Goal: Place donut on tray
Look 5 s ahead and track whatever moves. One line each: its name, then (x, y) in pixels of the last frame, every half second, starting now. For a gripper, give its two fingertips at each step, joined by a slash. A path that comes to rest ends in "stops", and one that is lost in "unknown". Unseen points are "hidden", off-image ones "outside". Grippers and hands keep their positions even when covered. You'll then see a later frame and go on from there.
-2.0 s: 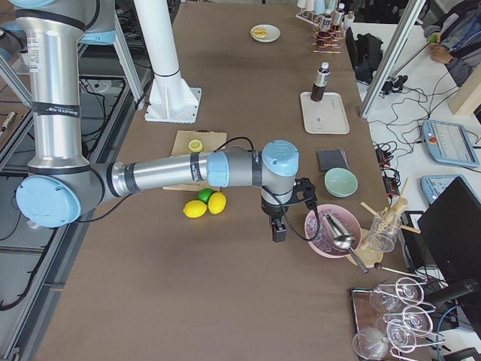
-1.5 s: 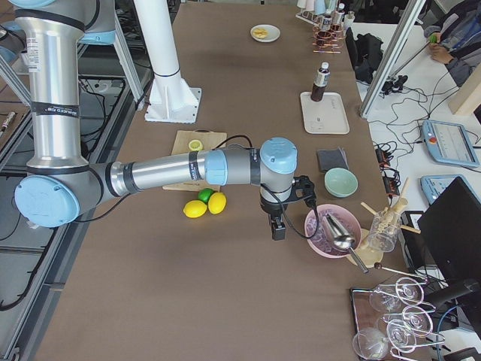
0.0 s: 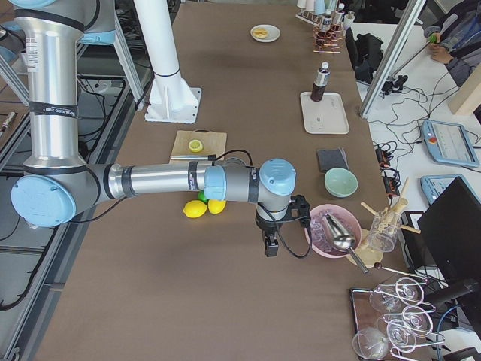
robot's left gripper: outside/(263, 4) outside/(263, 2) outside/(263, 2) (264, 4)/(262, 9) (269, 18)/(267, 23) (270, 25)/(268, 31) (269, 28)/(267, 32) (267, 30)/(266, 33) (267, 30)/(265, 33) (266, 32)/(266, 32) (269, 33)/(269, 33)

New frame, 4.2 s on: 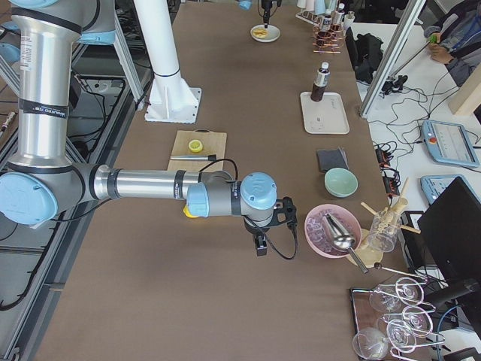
white plate: (265, 33) (269, 34) (272, 35) (269, 47) (265, 60) (261, 72) (261, 83) (261, 88) (260, 91) (259, 91) (264, 94)
golden twisted donut: (260, 32) (264, 33) (267, 34) (264, 46) (259, 59) (255, 72) (255, 83) (255, 88) (254, 90) (253, 90) (259, 94)
robot's left gripper: (266, 31)/(265, 33) (267, 32)/(267, 33) (271, 33)/(271, 33) (270, 39)/(270, 39) (266, 47)/(266, 47) (258, 67)/(259, 67) (255, 76)/(255, 76) (252, 80)/(253, 80) stops
robot's right gripper: (255, 223)/(260, 249) (255, 222)/(260, 248) (260, 214)/(264, 240) (265, 185)/(267, 209) (266, 151)/(264, 172) (264, 121)/(260, 139) (259, 101)/(254, 117) (254, 94)/(250, 110) (254, 98)/(251, 107) (254, 101)/(253, 104) (254, 102)/(254, 102)

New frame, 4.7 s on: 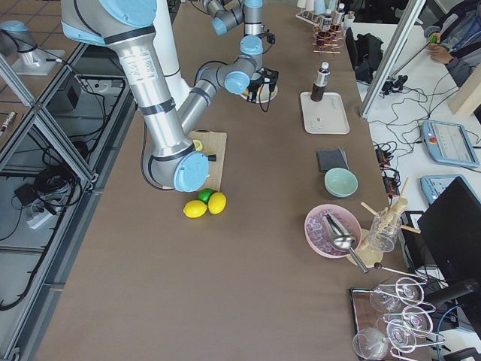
white plate: (259, 91) (269, 97) (279, 103) (292, 108) (313, 111) (330, 114) stops
golden twisted donut: (253, 90) (263, 96) (273, 101) (287, 106) (308, 110) (325, 113) stops
robot's left gripper: (251, 79)/(252, 79) (251, 77)/(252, 78) (252, 70)/(255, 74) (251, 67)/(255, 71) (251, 68)/(255, 71) (251, 69)/(255, 73) (251, 70)/(255, 74) (256, 65)/(261, 69) (270, 41)/(271, 47) (274, 13)/(272, 19) (265, 1)/(262, 6)
robot's right gripper: (254, 102)/(254, 103) (254, 102)/(254, 102) (259, 107)/(259, 107) (286, 119)/(286, 120) (310, 119)/(310, 120) (317, 122)/(317, 122) (322, 116)/(316, 121) (324, 109)/(312, 121) (315, 128)/(305, 144) (289, 180)/(284, 203) (271, 222)/(271, 249)

